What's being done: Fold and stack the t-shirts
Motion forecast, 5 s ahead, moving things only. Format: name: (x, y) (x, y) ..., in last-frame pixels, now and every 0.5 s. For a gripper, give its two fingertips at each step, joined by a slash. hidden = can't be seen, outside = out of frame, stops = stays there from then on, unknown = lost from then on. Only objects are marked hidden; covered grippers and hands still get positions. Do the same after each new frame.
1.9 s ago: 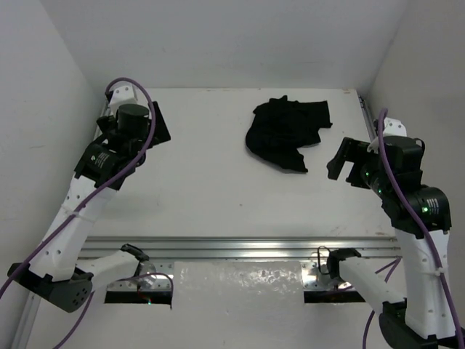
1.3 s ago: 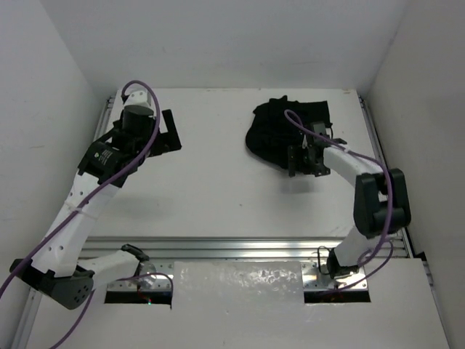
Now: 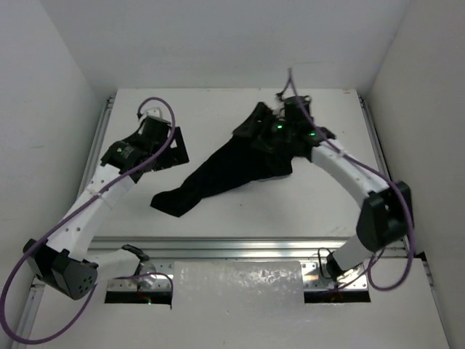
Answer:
black t-shirt: (244, 159) (243, 159) (239, 154) (214, 146) (212, 147) (209, 151) (225, 171) (232, 181) (227, 169) (222, 157) (220, 117)
robot's left gripper: (157, 164)/(184, 158) (219, 152)/(240, 151) (233, 137)/(233, 137) (182, 122)/(182, 122) (194, 132)/(194, 132) (179, 117)/(179, 117) (172, 134)/(172, 134) (185, 169)/(185, 169) (182, 176)/(182, 176) (161, 128)/(161, 128) (145, 55)/(145, 55)
robot's right gripper: (232, 133)/(248, 145) (268, 159)/(288, 160) (274, 159)/(274, 159) (278, 162)/(295, 167) (261, 144)/(274, 152) (281, 157)/(281, 157) (314, 174)/(326, 185) (252, 164)/(266, 167) (234, 161)/(235, 161) (250, 123)/(250, 123) (322, 74)/(322, 74)

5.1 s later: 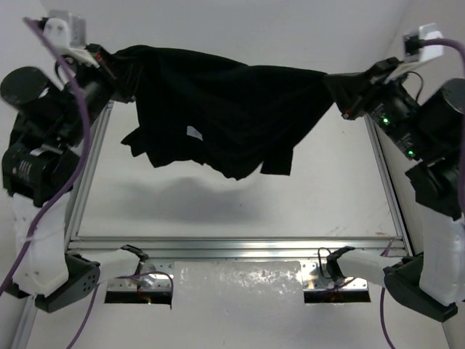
black t-shirt: (219, 109) (218, 143) (257, 147) (260, 148) (262, 154) (240, 165) (241, 165) (240, 164) (237, 167) stops
robot's left gripper: (142, 56)/(142, 56) (175, 43)/(175, 43) (195, 111)/(216, 107) (229, 173)/(251, 166) (207, 182)/(225, 173) (189, 144)/(209, 141) (171, 165)/(193, 156) (170, 229)/(191, 219) (179, 248)/(201, 239) (181, 207)/(205, 197) (169, 214)/(188, 202)
robot's right gripper: (326, 72)/(326, 72) (305, 68)/(305, 68) (304, 141)/(319, 147) (293, 142)/(307, 146) (275, 179)/(289, 185) (227, 185)/(241, 196) (275, 176)/(290, 181) (278, 173)/(294, 175) (269, 163)/(289, 167) (312, 151)/(333, 162) (309, 185)/(326, 198)

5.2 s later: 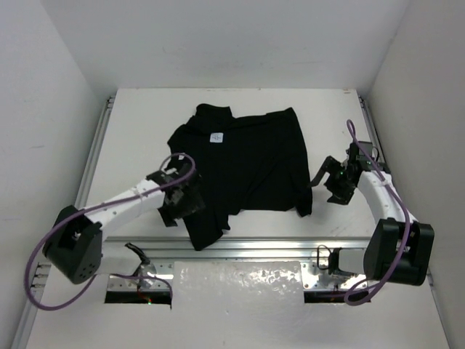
black t-shirt: (237, 167) (237, 167) (237, 167) (237, 167) (238, 165) (239, 164) (243, 159) (227, 140) (216, 157) (227, 161) (244, 148)
robot's left gripper: (179, 225)/(199, 214) (185, 258)/(202, 250) (190, 248)/(202, 241) (198, 238)/(198, 238) (199, 208)/(199, 208) (196, 208)/(196, 208) (197, 197)/(197, 197) (136, 86)/(136, 86) (79, 51)/(79, 51) (112, 83)/(112, 83) (83, 67)/(83, 67)
robot's right gripper: (309, 186)/(327, 199) (306, 185)/(324, 197) (304, 184)/(321, 196) (306, 190)/(322, 200) (300, 218)/(311, 224) (300, 212)/(308, 216) (306, 211)/(306, 211) (374, 125)/(374, 125) (365, 107)/(365, 107) (392, 102)/(392, 102) (410, 107)/(410, 107)

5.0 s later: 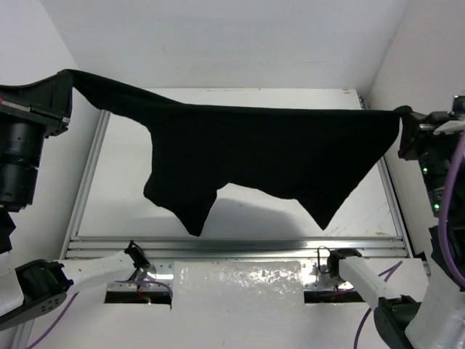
black t-shirt: (245, 148) (234, 160) (249, 166) (253, 156) (255, 151) (256, 155) (257, 159) stops
robot's left gripper: (82, 67)/(82, 67) (127, 46)/(127, 46) (197, 72)/(197, 72) (200, 82)/(200, 82) (203, 74)/(203, 74) (204, 82)/(204, 82) (202, 111)/(202, 111) (194, 122)/(194, 122) (185, 142)/(205, 134) (176, 104)/(196, 94) (188, 126)/(197, 121)
robot's right gripper: (410, 107)/(410, 107) (373, 95)/(373, 95) (331, 99)/(331, 99) (314, 111)/(314, 111) (328, 99)/(328, 99) (325, 102)/(325, 102) (329, 123)/(329, 123) (333, 120)/(334, 120) (326, 133)/(336, 136) (332, 118)/(342, 123) (328, 125)/(334, 128)

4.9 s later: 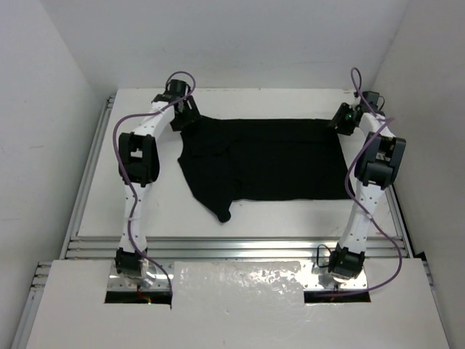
robot's left gripper: (185, 128)/(198, 122) (191, 122)/(191, 122) (185, 125)/(185, 125) (179, 128)/(179, 128) (193, 125)/(204, 119) (193, 103)/(201, 99) (200, 117)/(204, 114) (201, 116)/(201, 116) (193, 112)/(193, 112) (179, 133)/(189, 125) (198, 110)/(216, 106)
robot's right gripper: (328, 126)/(334, 130) (329, 126)/(329, 126) (335, 128)/(335, 128) (338, 117)/(349, 123) (305, 106)/(325, 113) (281, 153)/(300, 157) (268, 150)/(285, 154) (267, 151)/(284, 155) (269, 163)/(287, 169) (266, 160)/(283, 166) (270, 154)/(287, 161)

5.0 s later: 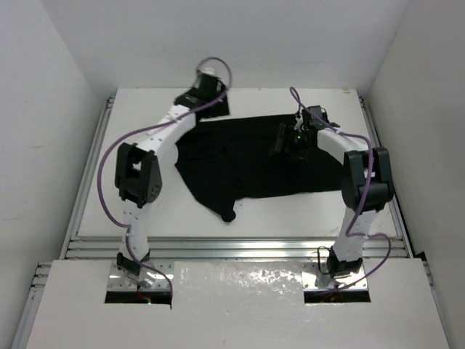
robot's left gripper: (205, 113)/(223, 111) (216, 148)/(225, 149) (217, 150)/(224, 151) (220, 149)/(220, 149) (218, 143)/(218, 143) (225, 153)/(226, 153) (217, 153)/(221, 150) (222, 145)/(232, 143) (219, 152)/(227, 152) (231, 151)/(231, 151) (220, 151)/(220, 151)
robot's right gripper: (271, 153)/(289, 160) (286, 148)/(304, 157) (285, 147)/(302, 156) stops

